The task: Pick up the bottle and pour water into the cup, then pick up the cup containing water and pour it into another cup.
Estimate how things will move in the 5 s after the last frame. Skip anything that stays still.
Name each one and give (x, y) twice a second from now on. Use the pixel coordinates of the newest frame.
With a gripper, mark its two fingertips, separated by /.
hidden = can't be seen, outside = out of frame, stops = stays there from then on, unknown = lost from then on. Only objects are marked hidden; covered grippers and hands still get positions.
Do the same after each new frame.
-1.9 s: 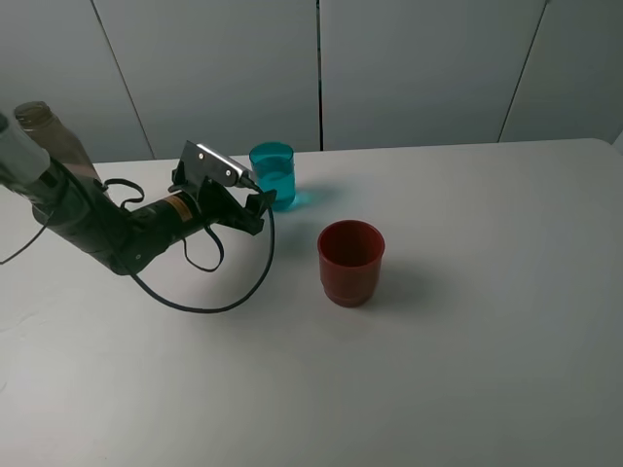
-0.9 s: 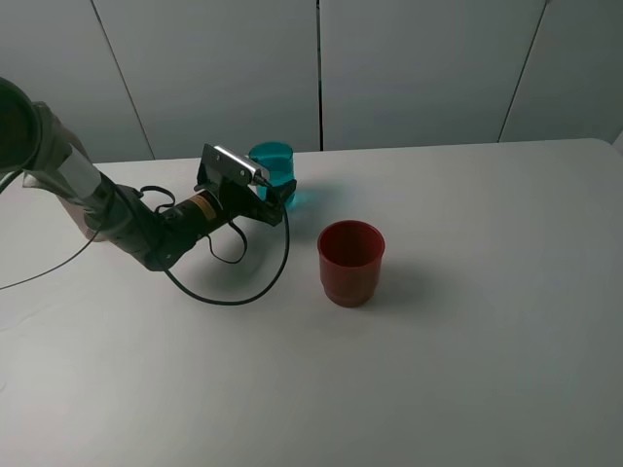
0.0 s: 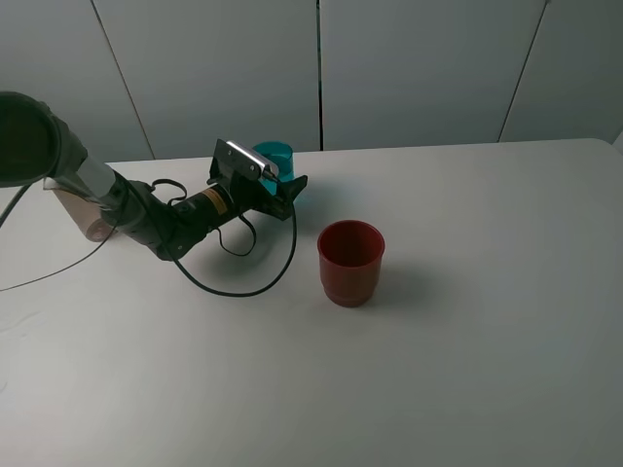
teal translucent cup: (274, 176) (274, 175) (274, 167) (269, 166) (260, 167) (252, 164) (244, 158) (252, 169) (262, 181) (275, 180) (283, 180)
black robot gripper: (308, 177)/(265, 159) (305, 175)/(269, 159) (306, 168)/(268, 152) (302, 168)/(263, 152) (293, 171)/(253, 154) (287, 169)/(244, 152) (283, 167)/(235, 148) (291, 183)/(244, 152) (300, 200)/(254, 156) (310, 205)/(266, 153) (312, 210)/(274, 151)

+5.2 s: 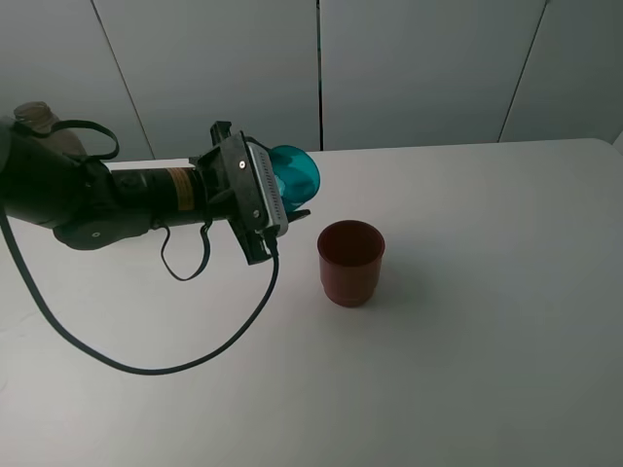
teal translucent cup: (283, 181) (293, 182) (300, 183) (299, 186) (298, 189) (297, 191) (302, 187) (308, 185) (306, 187) stops
black robot gripper: (311, 212)/(275, 152) (317, 214)/(289, 153) (321, 216)/(299, 155) (318, 219)/(301, 159) (315, 222)/(303, 162) (313, 225)/(305, 166) (315, 220)/(311, 162) (320, 218)/(318, 160) (317, 220)/(318, 162) (314, 221)/(319, 162) (311, 223)/(319, 162)

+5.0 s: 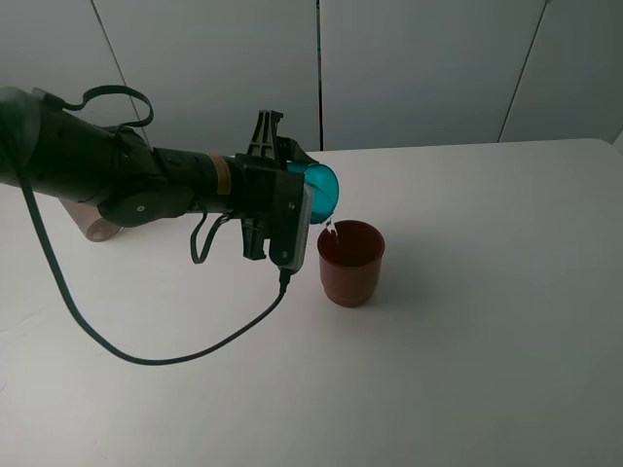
teal translucent cup: (306, 190) (319, 187) (321, 191) (318, 184) (321, 183) (325, 182) (329, 182) (333, 183) (336, 182) (335, 172) (328, 142)
black robot gripper: (311, 223)/(319, 162) (322, 221)/(333, 159) (321, 223)/(338, 161) (317, 216)/(332, 155) (318, 215)/(337, 154) (320, 213)/(342, 153) (320, 211)/(349, 153) (320, 209)/(356, 154) (322, 208)/(360, 152) (329, 202)/(354, 140) (337, 175)/(333, 110)

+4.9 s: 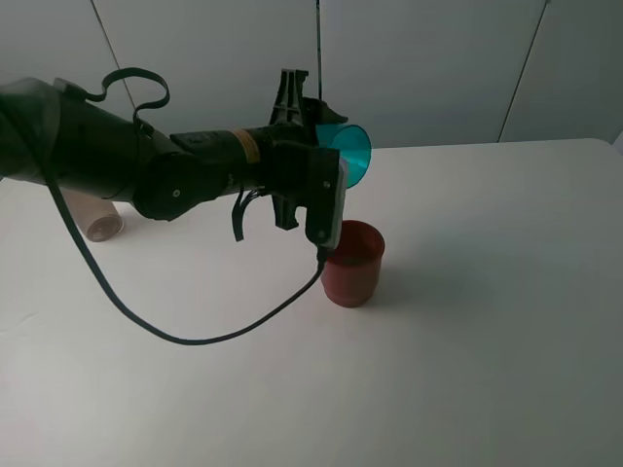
teal translucent cup: (335, 156) (305, 100) (244, 105) (228, 154) (235, 168) (237, 176) stops
black robot gripper: (342, 188)/(348, 120) (323, 133)/(289, 80) (275, 114)/(225, 98) (256, 154)/(209, 145) (263, 165)/(216, 157) (264, 174)/(217, 164) (264, 174)/(217, 164) (269, 177)/(213, 165) (259, 180)/(201, 168) (232, 166)/(164, 152) (166, 131)/(85, 117)

